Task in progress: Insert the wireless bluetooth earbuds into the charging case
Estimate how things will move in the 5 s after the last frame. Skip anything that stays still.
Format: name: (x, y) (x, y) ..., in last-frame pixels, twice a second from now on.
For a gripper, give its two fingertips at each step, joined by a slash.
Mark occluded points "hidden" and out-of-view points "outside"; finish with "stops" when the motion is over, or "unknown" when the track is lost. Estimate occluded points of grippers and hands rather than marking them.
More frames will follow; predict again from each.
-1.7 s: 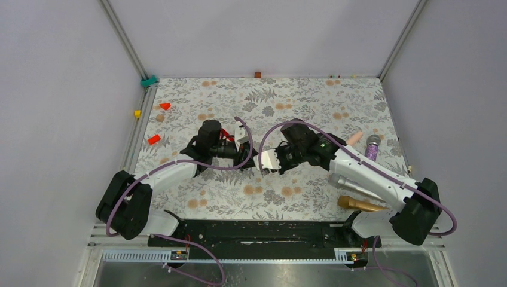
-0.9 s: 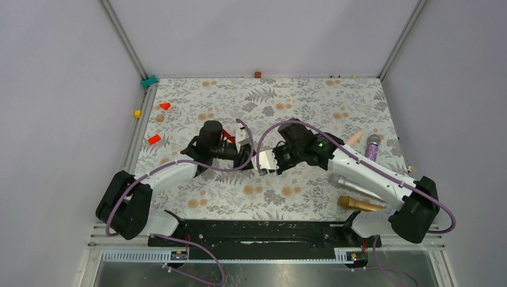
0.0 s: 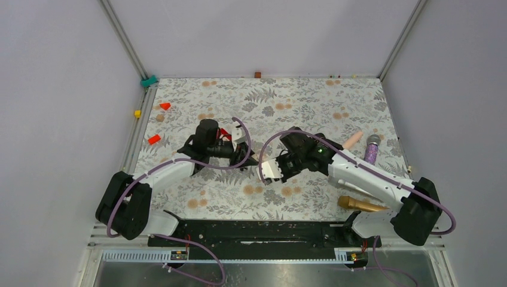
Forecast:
pink charging case: (257, 158) (244, 141) (240, 136) (240, 135) (238, 135) (235, 134) (235, 133) (235, 132) (238, 139) (247, 149) (250, 154)
robot's left gripper: (258, 158)/(258, 162) (242, 141)/(244, 145) (240, 137)/(241, 141) (240, 137)/(241, 141) (239, 137)/(241, 141) (237, 135)/(239, 139) (236, 134)/(238, 138) (234, 132)/(236, 136) (235, 137)/(236, 141) (249, 151)/(249, 155) (252, 156)/(252, 160)
robot's right gripper: (278, 171)/(277, 168) (280, 181)/(279, 178) (278, 179)/(274, 172) (280, 183)/(277, 170) (274, 176)/(276, 167) (275, 180)/(277, 173) (277, 181)/(280, 175) (277, 180)/(280, 174) (277, 170)/(282, 165) (261, 143)/(270, 124) (251, 156)/(259, 136)

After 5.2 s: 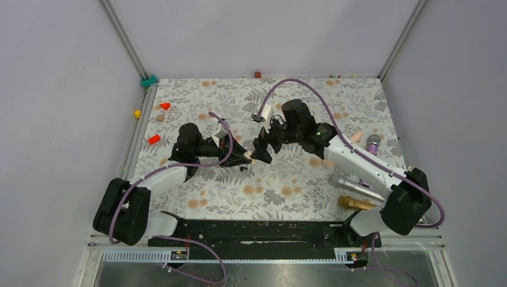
pink charging case: (250, 155) (247, 149) (243, 144) (238, 138) (237, 137) (237, 137) (240, 136) (242, 136) (245, 140) (248, 144) (248, 145)
robot's left gripper: (252, 156)/(252, 160) (252, 160)/(252, 164) (239, 143)/(240, 147) (238, 139)/(238, 143) (237, 138)/(238, 142) (236, 138)/(238, 142) (236, 138)/(238, 142) (242, 138)/(242, 141) (249, 146)/(249, 150) stops
robot's right gripper: (252, 155)/(259, 135) (265, 142)/(277, 123) (267, 153)/(279, 149) (276, 168)/(286, 167) (271, 176)/(280, 175) (272, 177)/(277, 176) (275, 173)/(278, 173) (281, 133)/(284, 130) (265, 136)/(266, 132) (261, 144)/(262, 140) (260, 146)/(262, 142)

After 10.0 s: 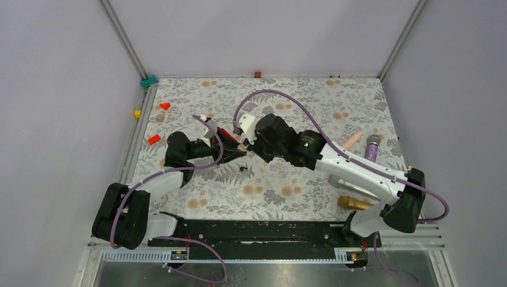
pink charging case: (245, 147) (239, 141) (232, 135) (213, 125) (206, 124) (203, 123) (203, 123) (204, 123) (204, 123) (206, 125) (221, 136)
first pink earbud: hidden hidden (231, 136) (213, 127) (207, 127) (204, 125) (204, 125) (204, 125) (204, 126) (206, 127) (222, 138)
robot's left gripper: (246, 147)/(246, 151) (243, 145)/(244, 150) (236, 138)/(237, 143) (210, 126)/(212, 130) (205, 125)/(208, 130) (203, 124)/(205, 128) (203, 124)/(205, 128) (203, 125)/(205, 129) (203, 125)/(206, 129) (203, 125)/(206, 130) (223, 137)/(224, 142)
robot's right gripper: (255, 150)/(257, 147) (260, 141)/(260, 141) (263, 143)/(267, 136) (244, 144)/(249, 137) (245, 155)/(252, 147) (243, 154)/(250, 145) (243, 151)/(249, 143) (242, 151)/(247, 144) (242, 149)/(245, 145) (248, 151)/(250, 147) (264, 158)/(265, 153)

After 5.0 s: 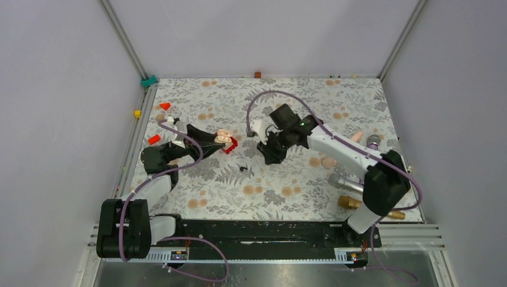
robot's right gripper: (267, 163)/(268, 159) (272, 183)/(272, 179) (260, 183)/(259, 177) (259, 184)/(258, 170) (261, 176)/(269, 163) (258, 184)/(266, 173) (261, 177)/(268, 168) (267, 170)/(274, 162) (270, 171)/(277, 162) (275, 167)/(283, 158) (271, 165)/(281, 161)

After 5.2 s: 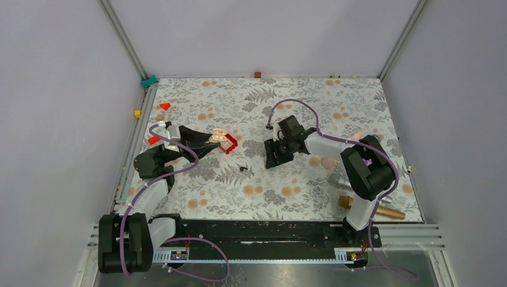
pink charging case: (219, 136) (219, 136) (219, 136) (218, 136) (217, 136) (217, 136) (217, 136) (218, 135) (226, 135) (232, 136) (235, 139)
first pink earbud: (219, 138) (219, 138) (219, 138) (219, 138) (218, 138) (218, 138) (218, 138) (219, 138) (227, 137) (233, 139) (235, 142)
robot's left gripper: (218, 136)/(220, 141) (218, 136)/(220, 141) (218, 136)/(219, 141) (218, 136)/(219, 141) (217, 136)/(219, 141) (217, 136)/(219, 141) (217, 136)/(219, 141) (217, 136)/(219, 141) (226, 136)/(227, 141) (231, 136)/(232, 141) (235, 140)/(236, 145)
robot's right gripper: (266, 167)/(275, 164) (266, 167)/(273, 165) (265, 167)/(272, 164) (264, 166)/(271, 163) (266, 167)/(272, 163) (268, 166)/(272, 163) (270, 166)/(273, 164) (271, 164)/(274, 163) (272, 130)/(275, 127) (253, 130)/(256, 127) (243, 147)/(246, 145)

